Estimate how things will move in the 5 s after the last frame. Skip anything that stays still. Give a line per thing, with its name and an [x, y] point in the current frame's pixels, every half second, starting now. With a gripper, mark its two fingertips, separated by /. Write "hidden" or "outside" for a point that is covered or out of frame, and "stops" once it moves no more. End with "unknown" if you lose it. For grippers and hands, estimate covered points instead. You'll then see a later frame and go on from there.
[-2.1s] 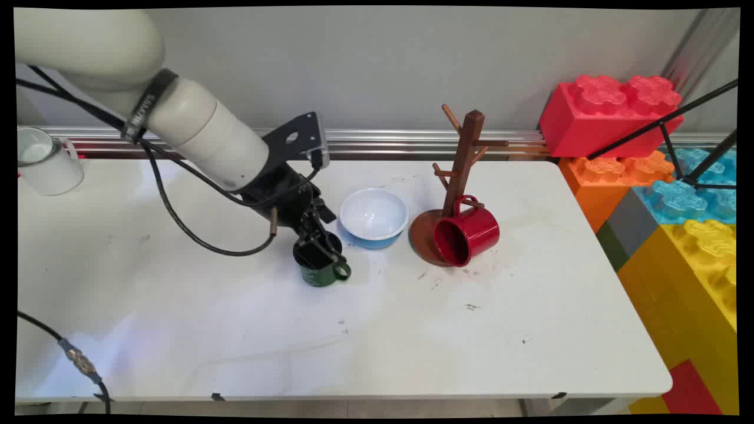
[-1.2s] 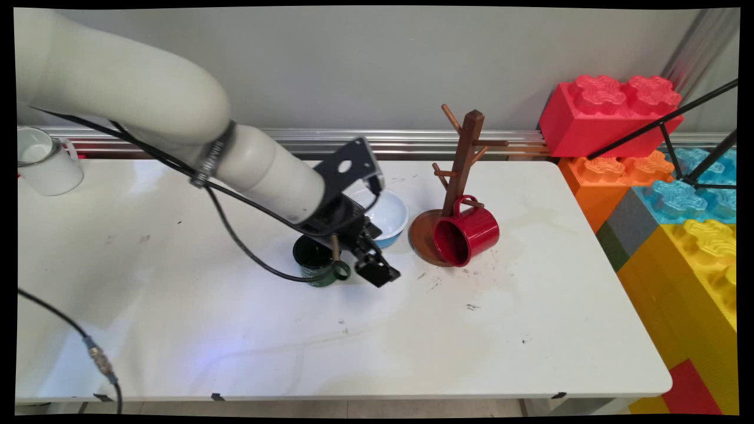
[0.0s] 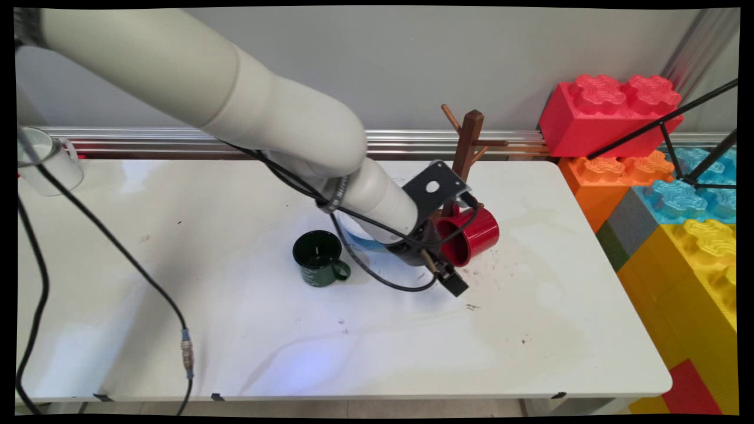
robot gripper: [462, 291]/[445, 247] [482, 290]/[464, 246] [486, 289]/[468, 245] [484, 280]/[467, 239] [481, 271]/[466, 232] [483, 265]/[468, 228] [490, 255]/[473, 223] [496, 250]/[477, 221] [501, 248]/[480, 221] [503, 244]/[482, 223] [502, 241]/[482, 226]

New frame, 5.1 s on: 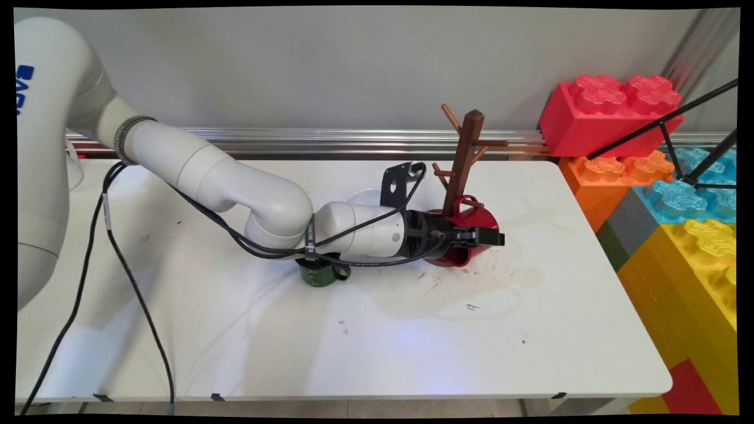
red mug: [468, 233] [466, 233] [462, 232] [467, 233] [483, 239] [496, 253] [500, 263] [497, 267] [486, 266] [455, 261] [429, 264]
robot gripper: [502, 240]/[482, 226] [489, 237]/[481, 233] [483, 236]/[476, 233] [486, 235]/[479, 233] [502, 242]/[494, 239] [517, 259]/[509, 254] [521, 272]/[513, 267] [519, 280]/[511, 274] [506, 284]/[499, 277] [470, 284]/[464, 276] [438, 289]/[434, 280]

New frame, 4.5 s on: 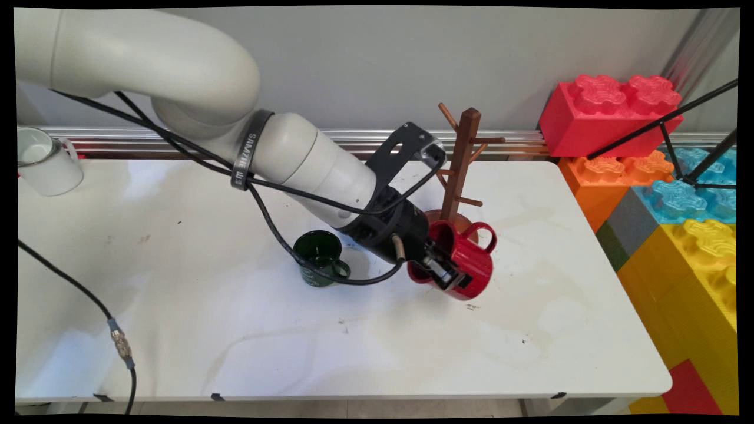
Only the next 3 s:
red mug: [452, 260] [427, 264] [407, 267] [394, 270] [381, 273] stops
robot gripper: [468, 284]/[462, 276] [435, 289]/[432, 280] [411, 293]/[409, 284] [398, 297]/[396, 288] [386, 300]/[384, 292] [383, 306]/[380, 288] [388, 314]/[381, 280]

